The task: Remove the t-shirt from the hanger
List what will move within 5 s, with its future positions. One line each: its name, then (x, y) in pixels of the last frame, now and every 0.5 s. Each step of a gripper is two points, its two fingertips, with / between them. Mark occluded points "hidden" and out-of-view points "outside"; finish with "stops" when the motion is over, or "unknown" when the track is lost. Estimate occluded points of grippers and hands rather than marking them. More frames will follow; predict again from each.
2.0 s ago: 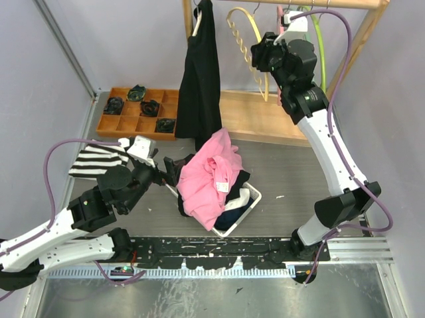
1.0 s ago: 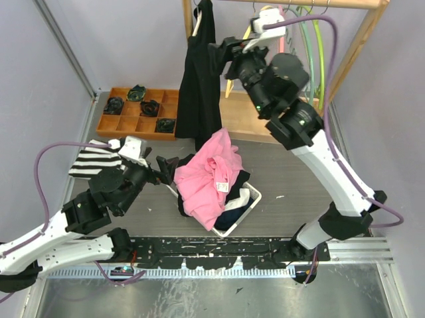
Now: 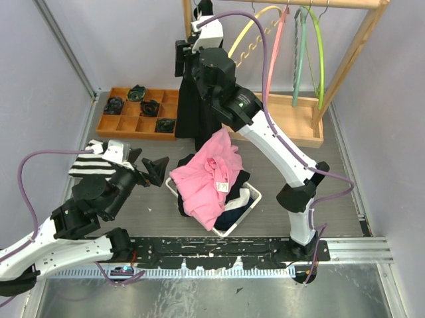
black t-shirt: (200, 85) (202, 85) (204, 86) (206, 86) (207, 87) (209, 89) (210, 90) (211, 91) (210, 89) (209, 86) (209, 85)
cream hanger: (199, 25) (200, 25) (201, 25) (201, 26) (202, 27) (206, 30) (208, 33) (210, 34) (210, 31) (210, 26) (210, 26)
robot's right gripper: (177, 53)/(199, 51) (185, 52)/(201, 51) (195, 49)/(202, 49) (201, 48)/(204, 48) (200, 51)/(203, 51) (209, 41)/(212, 42) (212, 36)/(216, 36) (213, 33)/(216, 33) (210, 28)/(228, 28) (200, 40)/(220, 39) (202, 43)/(221, 42)

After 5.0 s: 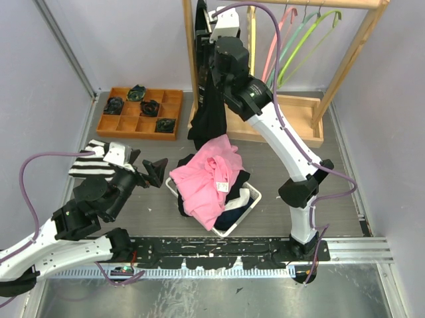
black t-shirt: (209, 85) (209, 85) (209, 86) (210, 86) (218, 92) (229, 108) (235, 120) (242, 126) (246, 132) stops
cream hanger: (210, 26) (209, 26) (210, 26) (213, 24) (222, 33) (234, 58) (244, 82) (252, 93) (253, 99) stops
robot's left gripper: (141, 150)/(168, 158) (141, 150)/(167, 157) (141, 150)/(167, 157) (143, 149)/(170, 157) (149, 147)/(176, 156) (163, 131)/(190, 142) (180, 96)/(209, 108) (207, 74)/(235, 87) (219, 70)/(242, 82) (240, 82)/(240, 82) (259, 106)/(259, 106)
robot's right gripper: (202, 43)/(221, 42) (213, 42)/(216, 42) (212, 43)/(215, 43) (215, 40)/(218, 40) (230, 44)/(234, 44) (242, 78)/(246, 77) (265, 103)/(268, 102) (273, 118)/(276, 117) (276, 123)/(279, 122) (275, 123)/(278, 122) (272, 119)/(275, 118)

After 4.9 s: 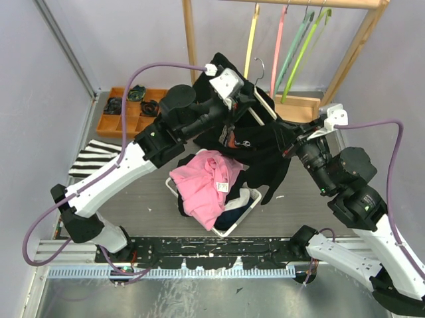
black t-shirt: (244, 133) (244, 133) (244, 133) (244, 134) (244, 134) (244, 131) (242, 125) (240, 118) (240, 119) (238, 124) (230, 129)
cream hanger: (252, 101) (252, 102) (250, 103) (249, 104) (249, 104) (245, 98) (240, 91) (235, 84) (234, 82) (232, 83) (228, 92)
robot's left gripper: (257, 101)/(257, 101) (249, 99)/(267, 121) (244, 79)/(266, 101) (250, 78)/(265, 92) (258, 85)/(258, 85) (256, 82)/(256, 82) (244, 58)/(244, 58) (244, 60)/(244, 60) (239, 60)/(239, 60) (233, 54)/(233, 54) (228, 73)/(228, 73)
robot's right gripper: (272, 119)/(275, 118) (272, 119)/(275, 118) (270, 120)/(273, 119) (268, 122)/(271, 121) (268, 122)/(271, 121) (268, 125)/(283, 120) (278, 135)/(296, 129) (287, 135)/(290, 134) (302, 139)/(302, 139) (310, 151)/(310, 151) (294, 149)/(309, 146)

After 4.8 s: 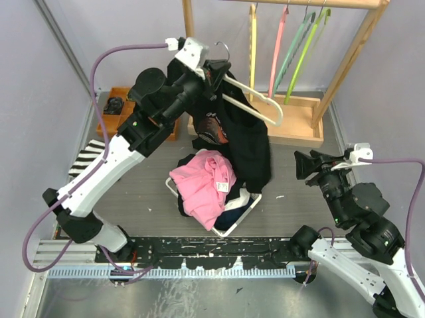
black t-shirt: (230, 128) (229, 131) (228, 135) (228, 136) (228, 137) (230, 138) (231, 140) (233, 142) (233, 142) (233, 143) (232, 138)
cream hanger: (227, 87) (231, 101) (234, 114) (237, 117) (239, 117) (243, 118) (249, 126) (253, 131) (252, 131) (255, 133) (261, 135)
robot's left gripper: (230, 62)/(230, 62) (234, 84)/(234, 84) (241, 91)/(241, 91) (245, 95)/(245, 95) (249, 94)/(249, 94) (245, 90)/(253, 98) (220, 90)/(237, 106) (221, 110)/(236, 125) (236, 120)/(249, 136) (248, 124)/(248, 124) (229, 95)/(229, 95)
robot's right gripper: (295, 149)/(310, 149) (283, 144)/(298, 137) (266, 135)/(280, 127) (266, 131)/(272, 128) (266, 131)/(270, 129) (269, 134)/(270, 133) (276, 140)/(277, 139) (279, 147)/(280, 147) (277, 147)/(278, 147) (277, 148)/(279, 147) (289, 151)/(290, 150)

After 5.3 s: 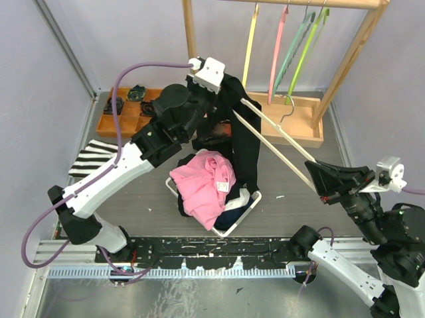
black t-shirt: (230, 128) (226, 129) (212, 123) (200, 119) (204, 119) (197, 117) (210, 139) (225, 163) (220, 170) (220, 174) (220, 175)
cream hanger: (272, 136) (299, 143) (306, 138) (311, 133) (311, 133) (311, 133) (311, 133) (311, 133) (306, 132) (289, 127) (281, 124)
robot's left gripper: (217, 77)/(217, 77) (213, 74)/(213, 74) (211, 70)/(211, 70) (179, 66)/(179, 66) (190, 57)/(190, 57) (174, 41)/(174, 41) (216, 66)/(216, 66) (238, 119)/(238, 119) (191, 131)/(191, 131) (177, 160)/(177, 160) (179, 170)/(181, 171)
robot's right gripper: (307, 157)/(308, 156) (336, 165)/(337, 164) (340, 157)/(341, 157) (340, 154)/(341, 154) (340, 154)/(341, 154) (341, 154)/(342, 154) (341, 154)/(342, 154) (340, 153)/(341, 153) (335, 152)/(336, 152) (312, 143)/(314, 142) (307, 139)/(308, 139)

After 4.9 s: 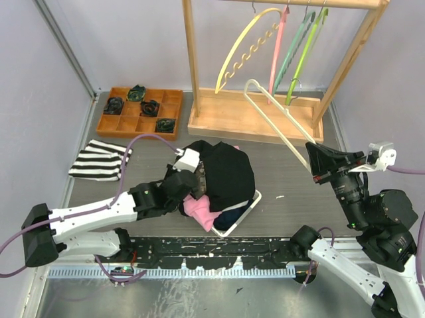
cream hanger: (282, 124) (277, 121) (275, 119) (274, 119) (269, 118) (263, 115) (258, 112) (238, 105) (248, 99) (247, 90) (233, 63)
yellow wavy hanger: (247, 48) (247, 48) (247, 48) (246, 48) (245, 48) (244, 48) (244, 48) (244, 48) (255, 45) (254, 52) (257, 51)
robot's left gripper: (180, 171)/(180, 171) (155, 158)/(177, 165) (158, 137)/(186, 147) (197, 145)/(220, 160) (200, 170)/(220, 181) (195, 168)/(217, 178) (188, 157)/(212, 168) (169, 148)/(194, 159) (163, 147)/(189, 158) stops
robot's right gripper: (307, 140)/(308, 139) (302, 136)/(303, 136) (301, 134)/(303, 134) (301, 134)/(302, 134) (297, 135)/(298, 135) (289, 132)/(290, 132) (289, 126)/(290, 126) (264, 112)/(265, 112) (271, 109)/(273, 109) (271, 103)/(272, 103) (251, 75)/(253, 75)

